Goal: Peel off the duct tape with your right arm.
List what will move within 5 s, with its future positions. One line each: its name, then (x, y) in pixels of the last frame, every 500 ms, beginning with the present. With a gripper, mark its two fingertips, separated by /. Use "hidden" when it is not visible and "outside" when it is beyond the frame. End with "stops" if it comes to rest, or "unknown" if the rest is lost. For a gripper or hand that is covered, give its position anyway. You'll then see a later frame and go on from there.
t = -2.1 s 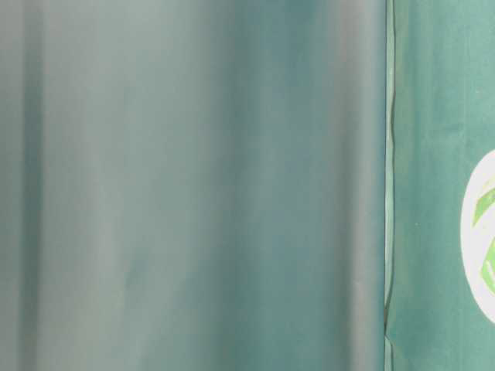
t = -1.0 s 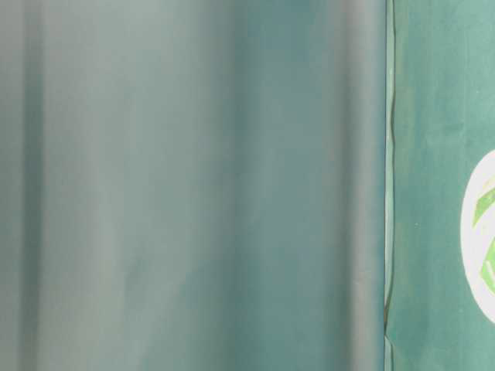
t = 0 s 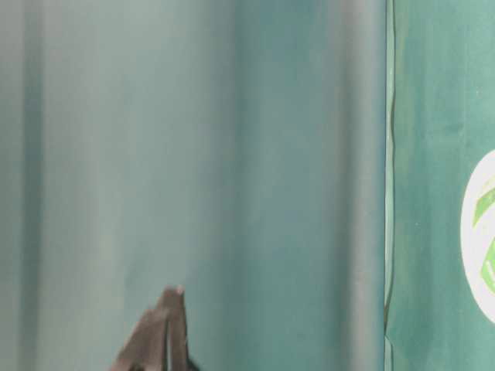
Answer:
white duct tape roll: (486, 237) (486, 237) (486, 237) (486, 237) (486, 237) (486, 237) (486, 237) (486, 237) (486, 242) (486, 251) (473, 260)
left gripper: (181, 288)/(168, 290) (219, 286)/(208, 277) (257, 283)/(248, 264) (296, 280)/(289, 251) (384, 273)/(356, 246) (471, 266)/(423, 240) (493, 259)/(482, 236) (493, 271)/(493, 246) (493, 262)/(493, 240) (493, 255)/(493, 238) (490, 266)/(483, 253)

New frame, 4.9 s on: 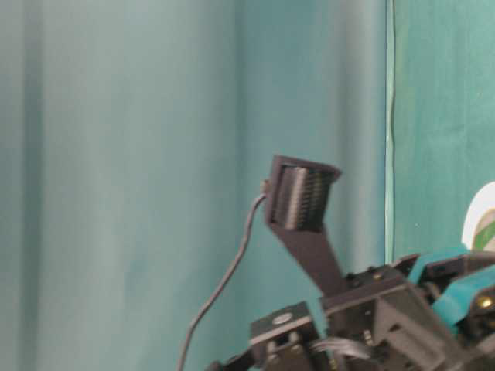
white duct tape roll: (487, 265) (423, 243) (320, 241) (295, 241) (294, 240) (295, 241) (298, 243) (303, 246) (305, 248) stops
left gripper: (493, 269)/(493, 255) (474, 257)/(440, 247) (362, 261)/(335, 247) (335, 260)/(310, 246) (334, 260)/(309, 245) (335, 261)/(310, 246) (338, 265)/(313, 249) (344, 271)/(318, 254) (347, 276)/(321, 257) (349, 278)/(322, 259) (350, 279)/(323, 260)
right gripper: outside outside outside (261, 0)/(248, 32) (272, 55)/(257, 81) (285, 127)/(266, 140) (292, 148)/(270, 154) (299, 144)/(277, 149) (305, 145)/(282, 147) (309, 151)/(285, 147) (311, 154)/(287, 148)

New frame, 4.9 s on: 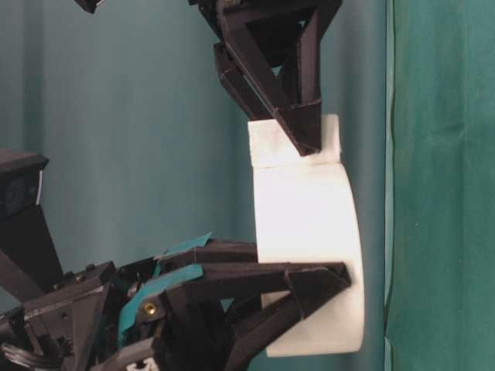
white duct tape roll: (307, 248) (308, 249) (309, 253) (311, 255) (314, 254) (315, 254) (323, 265) (337, 285) (354, 306) (356, 306) (302, 274)
left gripper: (350, 279)/(323, 260) (351, 280)/(324, 260) (353, 283)/(325, 262) (354, 285)/(326, 264) (357, 285)/(330, 264) (359, 286)/(332, 265) (373, 299)/(343, 275) (394, 327)/(362, 296) (425, 362)/(388, 342) (447, 369)/(401, 367) (430, 369)/(376, 361)
right gripper: (311, 154)/(286, 148) (311, 155)/(291, 152) (311, 160)/(298, 157) (310, 163)/(302, 159) (310, 163)/(302, 160) (309, 164)/(302, 161) (309, 164)/(302, 161) (308, 164)/(302, 161) (302, 167)/(296, 164) (292, 170)/(287, 167) (291, 177)/(286, 174)

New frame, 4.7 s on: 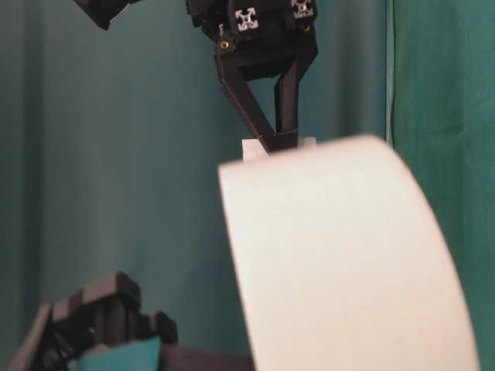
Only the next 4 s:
white duct tape roll: (354, 301) (272, 258) (190, 215) (179, 194) (185, 174) (196, 160) (232, 172) (283, 195) (357, 245)
left gripper: (452, 369)/(402, 369) (417, 369)/(361, 356) (381, 369)/(319, 341) (368, 368)/(307, 320) (371, 351)/(312, 293) (377, 337)/(321, 270) (399, 330)/(343, 267) (432, 352)/(376, 294) (478, 369)/(431, 341)
right gripper: (288, 172)/(283, 169) (293, 180)/(288, 177) (298, 189)/(294, 186) (301, 192)/(297, 189) (308, 192)/(304, 189) (315, 190)/(311, 187) (325, 180)/(321, 177) (330, 163)/(326, 160) (335, 152)/(331, 149)

